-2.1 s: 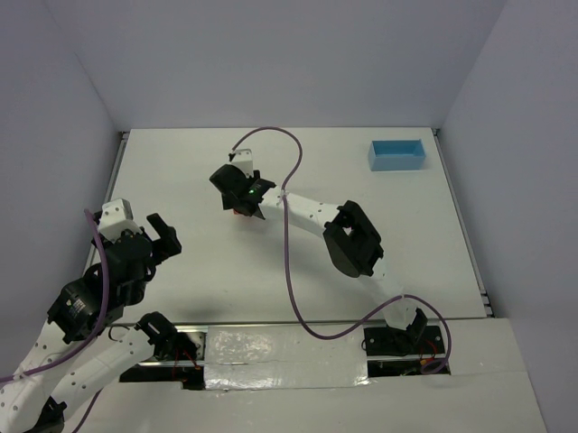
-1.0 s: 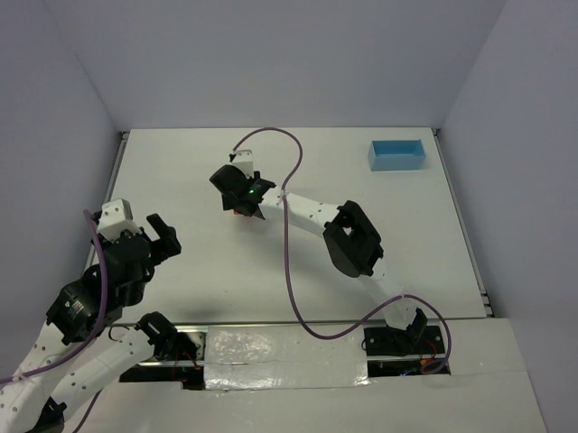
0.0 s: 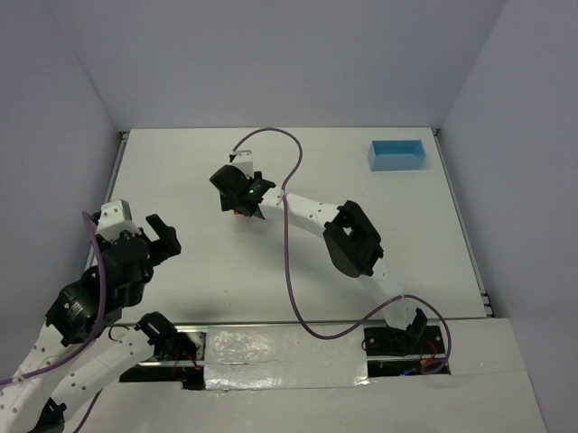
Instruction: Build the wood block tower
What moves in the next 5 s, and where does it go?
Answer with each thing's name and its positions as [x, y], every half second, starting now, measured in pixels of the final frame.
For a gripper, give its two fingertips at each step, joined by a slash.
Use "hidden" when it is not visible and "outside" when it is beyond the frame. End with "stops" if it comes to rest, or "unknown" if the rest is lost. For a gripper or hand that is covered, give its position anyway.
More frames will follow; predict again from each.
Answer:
red roof-shaped block: hidden hidden [298, 207] [298, 207] hidden [288, 210] [302, 244] [313, 259] [300, 258] [300, 255] [308, 252]
robot's left gripper: [138, 239]/[173, 227] [139, 239]/[174, 226] [141, 238]/[177, 227] [152, 235]/[187, 228] [155, 236]/[191, 229] [191, 233]/[221, 238] [255, 229]/[268, 253] [286, 237]/[294, 255] [287, 243]/[292, 266] [277, 242]/[285, 273] [296, 245]/[300, 274]
robot's right gripper: [232, 200]/[255, 198] [231, 202]/[260, 200] [292, 194]/[319, 189] [299, 216]/[311, 198] [297, 206]/[301, 198] [286, 212]/[289, 206] [298, 254]/[295, 250] [298, 259]/[297, 248] [288, 260]/[289, 248] [292, 252]/[293, 242] [297, 259]/[294, 248]

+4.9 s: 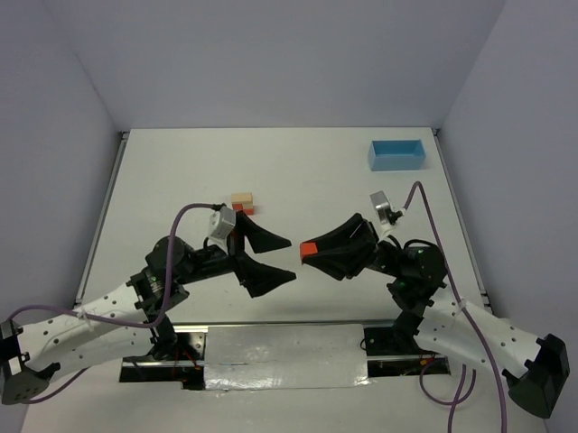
red roof-shaped block: [309, 252] [305, 252] [298, 253] [294, 251] [294, 251] [295, 253] [292, 259] [287, 269] [277, 273] [274, 283] [274, 285]
robot's left gripper: [290, 242]/[295, 273] [294, 248]/[296, 269] [291, 246]/[294, 268] [288, 249]/[290, 262] [288, 249]/[291, 262] [289, 251]/[292, 264] [287, 255]/[289, 268] [281, 267]/[282, 281] [269, 270]/[272, 284] [267, 279]/[269, 293] [268, 281]/[269, 296]
robot's right gripper: [302, 255]/[299, 243] [299, 258]/[296, 245] [290, 256]/[289, 244] [287, 254]/[286, 242] [288, 255]/[287, 243] [288, 264]/[287, 242] [289, 268]/[292, 234] [297, 279]/[298, 238] [285, 286]/[283, 260] [280, 285]/[278, 261] [272, 287]/[269, 263]

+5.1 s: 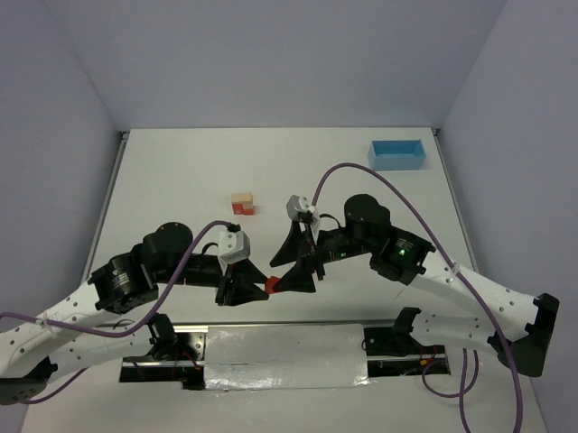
red roof-shaped block: [274, 285] [275, 283] [274, 283] [255, 256] [239, 222] [245, 210] [264, 236] [268, 249] [261, 254] [252, 252] [248, 253]
robot's left gripper: [268, 281]/[269, 296] [270, 279]/[272, 293] [268, 277]/[270, 291] [228, 242]/[251, 269] [163, 236]/[198, 239] [191, 240]/[223, 252] [242, 243]/[260, 254] [243, 247]/[248, 243] [247, 252]/[257, 245] [252, 254]/[260, 248] [245, 254]/[254, 248]
robot's right gripper: [271, 288]/[269, 264] [270, 288]/[268, 272] [270, 284]/[268, 273] [265, 278]/[263, 266] [237, 220]/[239, 212] [239, 209]/[240, 201] [269, 244]/[268, 229] [267, 254]/[266, 239] [256, 259]/[255, 244] [248, 258]/[245, 243] [245, 259]/[242, 244]

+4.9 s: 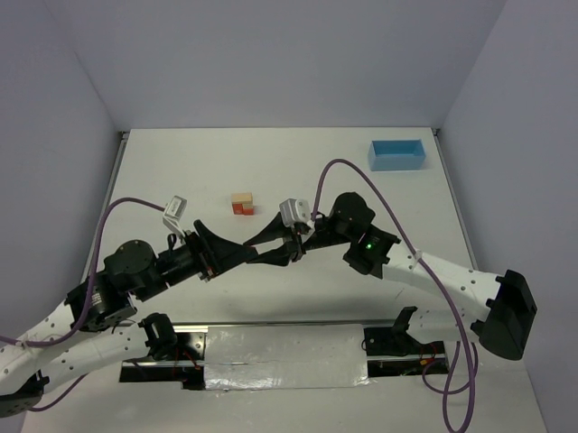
red roof-shaped block: [248, 253] [246, 253] [244, 253] [242, 253] [240, 251] [241, 220] [241, 200] [241, 197] [241, 195] stops
robot's left gripper: [248, 255]/[257, 249] [244, 254]/[253, 248] [242, 255]/[253, 249] [239, 256]/[251, 250] [236, 253]/[249, 246] [160, 238]/[179, 220] [139, 244]/[170, 232] [142, 242]/[174, 232] [146, 241]/[179, 233] stops
robot's right gripper: [246, 259]/[243, 245] [243, 258]/[240, 244] [241, 259]/[239, 245] [241, 260]/[238, 246] [240, 257]/[237, 243] [244, 230]/[244, 219] [234, 203]/[234, 195] [239, 201]/[239, 193] [239, 197]/[239, 189] stops

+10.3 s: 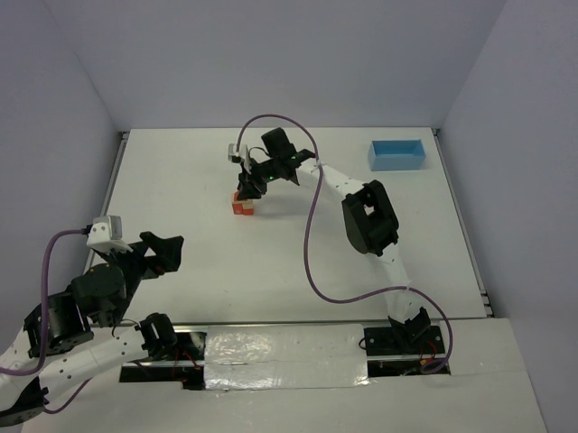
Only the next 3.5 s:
robot's left gripper: [150, 240]/[182, 235] [150, 240]/[182, 235] [151, 240]/[183, 235] [151, 240]/[183, 235] [148, 241]/[180, 234] [143, 228]/[177, 212] [94, 252]/[125, 227] [101, 250]/[132, 226]
robot's right gripper: [238, 198]/[239, 190] [238, 198]/[239, 190] [239, 197]/[240, 189] [240, 206]/[241, 183] [254, 200]/[263, 178] [377, 198]/[411, 197] [415, 236]/[448, 238] [416, 238]/[449, 242]

